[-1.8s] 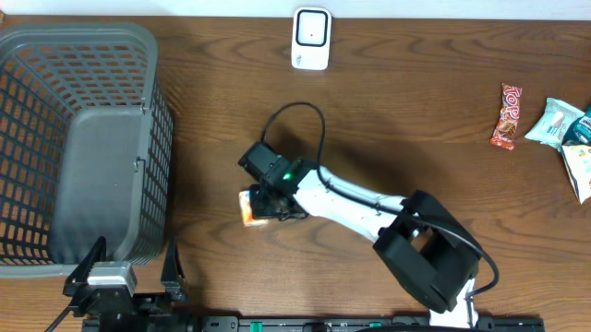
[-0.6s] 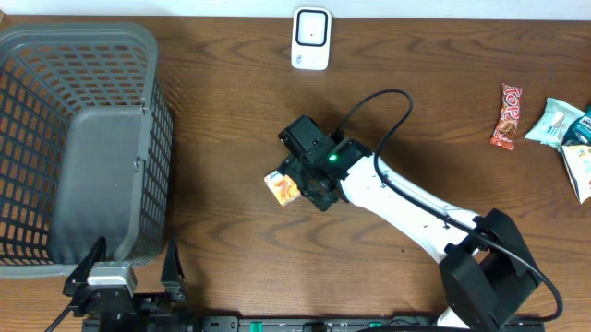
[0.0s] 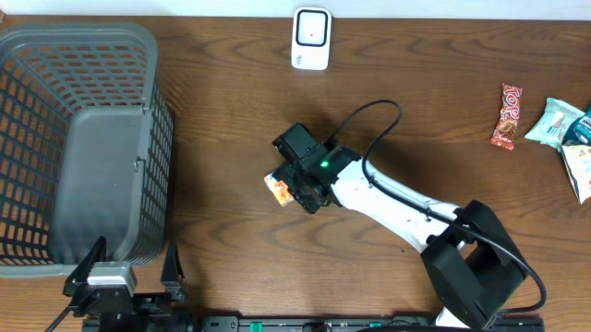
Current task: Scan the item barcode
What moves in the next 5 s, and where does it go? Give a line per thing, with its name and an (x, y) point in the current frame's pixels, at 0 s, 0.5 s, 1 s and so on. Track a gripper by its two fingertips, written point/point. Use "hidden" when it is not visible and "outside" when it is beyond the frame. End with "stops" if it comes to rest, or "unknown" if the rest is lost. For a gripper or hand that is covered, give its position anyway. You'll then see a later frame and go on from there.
small orange packet: (283, 187) (283, 187) (283, 187) (283, 187) (283, 187) (283, 188) (284, 203) (284, 222) (275, 199) (269, 147) (282, 82)
robot's right gripper: (282, 176)/(302, 197) (282, 186)/(296, 201) (284, 186)/(298, 199) (281, 178)/(303, 194) (285, 182)/(302, 197) (291, 192)/(291, 192) (292, 201)/(292, 201) (296, 227)/(296, 227) (290, 207)/(290, 207) (269, 138)/(269, 138) (295, 69)/(295, 69)

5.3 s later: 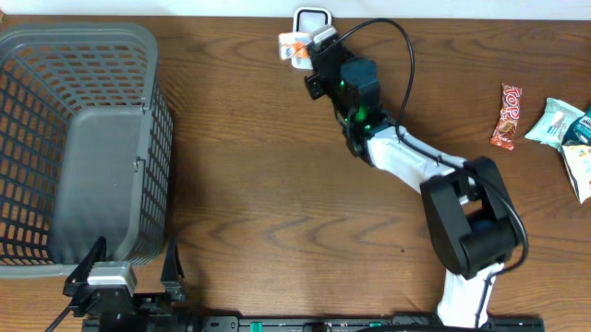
small orange packet: (295, 46) hidden hidden hidden hidden hidden (529, 95) stops
robot's right gripper: (311, 42)/(311, 42) (314, 7)/(314, 7) (316, 16)/(316, 16) outside (557, 70)/(557, 70) (516, 89)/(555, 108) (570, 3)/outside (533, 37)/(584, 56) (517, 155)/(578, 161) (508, 212)/(570, 225) (509, 224)/(573, 233)

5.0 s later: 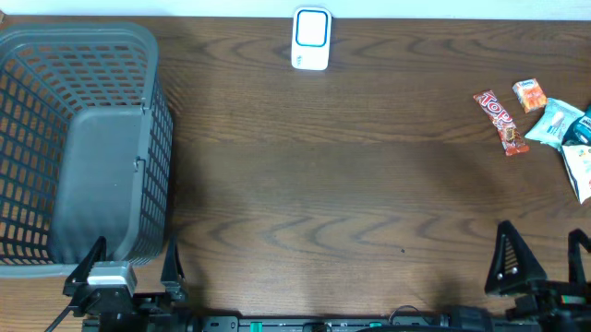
robot's left gripper: (106, 237)/(171, 236) (106, 237)/(171, 236) (106, 237)/(171, 236) (106, 237)/(171, 236) (106, 237)/(171, 236) (106, 237)/(171, 236) (106, 237)/(171, 236) (126, 194)/(188, 199) (187, 179)/(239, 209) (168, 194)/(218, 203) (134, 206)/(187, 200)
robot's right gripper: (507, 222)/(572, 231) (486, 179)/(536, 183) (461, 175)/(504, 179) (458, 180)/(496, 194) (455, 182)/(499, 195) stops

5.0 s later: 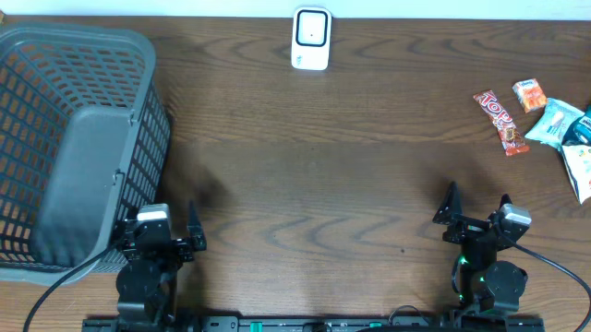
robot's left gripper: (136, 207)/(188, 202) (150, 172)/(206, 181) (157, 190)/(203, 186) stops

